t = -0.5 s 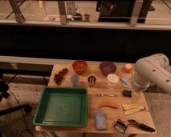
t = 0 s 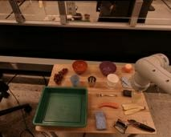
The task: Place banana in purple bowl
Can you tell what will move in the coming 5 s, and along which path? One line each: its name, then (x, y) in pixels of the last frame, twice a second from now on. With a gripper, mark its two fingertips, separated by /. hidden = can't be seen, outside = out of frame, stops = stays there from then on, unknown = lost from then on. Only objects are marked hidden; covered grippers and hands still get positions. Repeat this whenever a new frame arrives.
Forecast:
robot's right gripper: (133, 100)/(128, 81) (133, 100)/(128, 81) (133, 100)/(128, 81) (134, 104)/(130, 85) (134, 109)/(129, 89) (133, 113)/(129, 93) (133, 116)/(129, 97) (132, 113)/(129, 94) (134, 112)/(130, 93) (134, 114)/(130, 96) (132, 117)/(129, 98)

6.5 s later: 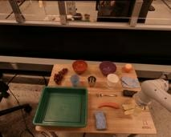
yellow banana: (133, 109) (133, 109) (133, 107) (132, 107) (132, 104) (131, 100) (130, 97) (128, 94) (125, 91) (122, 89) (120, 86)
robot's right gripper: (135, 113)/(133, 96) (135, 112)/(134, 99) (135, 107)/(135, 105) (135, 106)/(135, 105) (132, 104)/(132, 103) (133, 103)/(133, 102) (132, 97)/(132, 96) (132, 93)/(131, 91) (125, 91)/(124, 89) (124, 87)/(124, 86) (119, 83)/(119, 81)

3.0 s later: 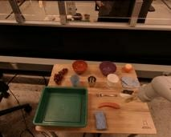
yellow banana: (130, 97) (128, 94) (125, 91) (122, 89) (120, 86) (117, 83) (114, 80) (111, 77) (109, 74) (108, 70) (106, 68)
robot's right gripper: (132, 97)/(132, 96) (132, 93)/(131, 91) (125, 91)/(124, 89) (124, 87)/(124, 86) (119, 83)/(119, 81) (115, 80)/(115, 79) (111, 78)/(111, 77) (109, 76)/(109, 75) (110, 74)/(109, 73) (110, 69)/(110, 68) (107, 67)/(107, 66)

